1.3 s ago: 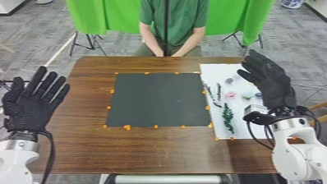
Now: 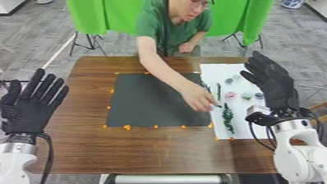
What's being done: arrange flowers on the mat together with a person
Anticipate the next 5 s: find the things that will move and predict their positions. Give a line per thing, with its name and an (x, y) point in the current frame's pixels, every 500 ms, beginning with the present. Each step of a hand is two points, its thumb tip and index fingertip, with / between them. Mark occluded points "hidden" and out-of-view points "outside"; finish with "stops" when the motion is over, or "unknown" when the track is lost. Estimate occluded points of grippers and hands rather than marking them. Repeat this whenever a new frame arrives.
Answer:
leafy green sprig: (228, 118) (195, 115) (162, 112) (129, 109) (130, 110) stops
left robot hand: (16, 81)/(41, 70) (15, 82)/(40, 70) (14, 82)/(40, 71) (13, 82)/(39, 71) (14, 83)/(41, 72) (17, 85)/(44, 74) (24, 88)/(49, 78) (17, 88)/(44, 76) (15, 88)/(42, 76) (18, 88)/(43, 77) (21, 88)/(46, 78)
right robot hand: (241, 73)/(245, 64) (241, 74)/(245, 66) (242, 76)/(246, 68) (243, 78)/(247, 70) (237, 80)/(241, 72) (235, 82)/(238, 74) (246, 83)/(248, 75) (279, 99)/(293, 91) (284, 110)/(300, 103) (275, 120)/(287, 114) (265, 126)/(274, 122)
human hand on the left: (211, 108)/(219, 105) (185, 108)/(190, 106) (160, 107)/(161, 108) (134, 106)/(131, 110) (135, 104)/(134, 110) (139, 92)/(138, 100) (153, 37)/(154, 42) stops

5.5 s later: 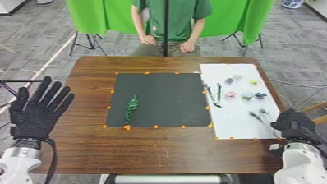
thin branched sprig with buds: (268, 121) (268, 121) (268, 121) (260, 113) (230, 95) (186, 101) (164, 109) (158, 110) (155, 110) stops
left robot hand: (23, 88)/(48, 78) (25, 89)/(50, 78) (26, 90)/(51, 79) (27, 90)/(51, 79) (28, 89)/(53, 79) (35, 88)/(59, 78) (45, 88)/(67, 79) (49, 88)/(71, 79) (51, 87)/(73, 79) (51, 88)/(73, 80) (48, 89)/(70, 81)
right robot hand: (271, 124)/(276, 122) (268, 123)/(276, 121) (269, 122)/(278, 120) (266, 115)/(271, 112) (235, 97)/(240, 94) (191, 101)/(196, 98) (166, 107)/(171, 102) (159, 109)/(163, 105) (154, 110)/(159, 106) (152, 113)/(158, 109) (152, 117)/(157, 112)

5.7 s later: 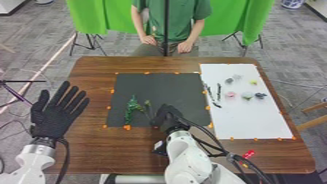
dark forked sprig: (214, 95) (214, 95) (214, 95) (214, 95) (214, 95) (214, 95) (214, 95) (198, 96) (185, 104) (182, 109) (182, 109)
left robot hand: (45, 91)/(67, 82) (35, 89)/(60, 80) (25, 88)/(52, 78) (15, 86)/(45, 76) (11, 86)/(42, 74) (10, 86)/(41, 75) (10, 86)/(41, 75) (11, 87)/(42, 75) (18, 85)/(47, 75) (20, 79)/(49, 70) (16, 78)/(45, 67)
right robot hand: (151, 123)/(157, 117) (169, 106)/(174, 100) (188, 90)/(191, 83) (206, 73)/(207, 66) (229, 81)/(231, 72) (233, 85)/(235, 75) (235, 87)/(237, 76) (236, 87)/(238, 76) (235, 89)/(238, 77) (232, 90)/(236, 78) (227, 90)/(230, 78)
human hand on the left: (154, 39)/(156, 44) (154, 39)/(156, 44) (154, 38)/(156, 44) (154, 38)/(156, 44) (144, 41)/(142, 47) (176, 74)/(175, 82) (214, 95)/(211, 101) (203, 100)/(199, 105) (188, 107)/(184, 113) (177, 96)/(172, 100) (154, 32)/(153, 39)

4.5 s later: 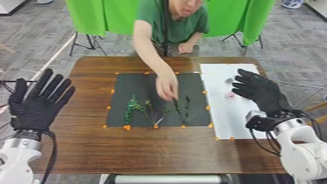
pink flower: (230, 95) (230, 95) (230, 95) (230, 95) (230, 95) (230, 95) (232, 99) (221, 96) (180, 88) (136, 90) (119, 99)
left robot hand: (20, 79)/(49, 70) (16, 78)/(45, 67) (8, 81)/(38, 69) (10, 82)/(40, 71) (8, 85)/(39, 74) (8, 88)/(38, 76) (8, 89)/(39, 77) (10, 88)/(40, 76) (15, 87)/(43, 76) (22, 86)/(49, 76) (24, 84)/(51, 74)
right robot hand: (232, 90)/(236, 78) (227, 90)/(230, 78) (228, 90)/(231, 78) (229, 92)/(226, 78) (239, 103)/(234, 87) (235, 105)/(230, 89) (232, 104)/(229, 96) (222, 99)/(220, 94) (183, 91)/(181, 85) (140, 93)/(135, 87) (123, 102)/(117, 96)
human hand on the left: (177, 96)/(172, 100) (154, 32)/(153, 39) (156, 38)/(157, 44) stops

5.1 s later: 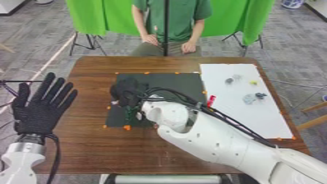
pink flower: (116, 101) (121, 104) (123, 109) stops
pale blue flower: (249, 99) (249, 99) (249, 99) (249, 99) (249, 99) (249, 99) (249, 99) (249, 99) (238, 98) (185, 94) (132, 89)
left robot hand: (24, 84)/(51, 74) (27, 84)/(54, 74) (27, 85)/(54, 75) (24, 87)/(51, 76) (18, 89)/(46, 78) (13, 91)/(41, 80) (10, 91)/(39, 80) (9, 90)/(37, 79) (8, 89)/(37, 79) (12, 88)/(41, 78) (17, 87)/(45, 77)
right robot hand: (120, 103)/(113, 98) (123, 105)/(116, 97) (125, 105)/(117, 92) (134, 95)/(127, 81) (183, 93)/(179, 82) (233, 90)/(230, 82) (252, 90)/(251, 83) (251, 92)/(251, 86) (252, 94)/(252, 88) (259, 93)/(259, 87) (266, 91)/(267, 85)
human hand on the left: (156, 38)/(157, 44) (156, 38)/(157, 44) (156, 38)/(157, 44) (155, 39)/(157, 44) (152, 40)/(152, 45) (149, 41)/(148, 46) (172, 57)/(173, 60) (213, 83)/(218, 82) (236, 102)/(242, 99) (187, 93)/(187, 96) (138, 85)/(132, 92)

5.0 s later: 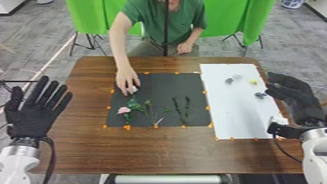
dark blue flower: (261, 96) (261, 96) (261, 96) (261, 96) (261, 96) (261, 96) (258, 96) (248, 95) hidden hidden hidden
left robot hand: (17, 87)/(45, 77) (10, 87)/(39, 75) (6, 87)/(36, 75) (6, 87)/(34, 76) (10, 90)/(37, 78) (22, 91)/(47, 80) (28, 90)/(52, 80) (29, 90)/(54, 80) (32, 90)/(56, 80) (35, 89)/(59, 80) (38, 89)/(61, 80)
right robot hand: (266, 91)/(267, 85) (264, 90)/(267, 83) (267, 95)/(273, 83) (272, 98)/(279, 83) (262, 102)/(262, 87) (257, 100)/(253, 90) (260, 101)/(257, 94) (248, 100)/(247, 93) (218, 99)/(217, 92) (175, 99)/(173, 92) (142, 99)/(137, 92)
human hand on the left: (138, 85)/(132, 92) (138, 38)/(133, 43) (148, 38)/(147, 44) (154, 38)/(156, 44) stops
human hand on the right: (178, 48)/(179, 53) (180, 47)/(181, 53) (181, 47)/(183, 52) (182, 47)/(183, 52) (184, 39)/(185, 43) (188, 11)/(190, 7) outside outside outside outside (182, 42)/(184, 47)

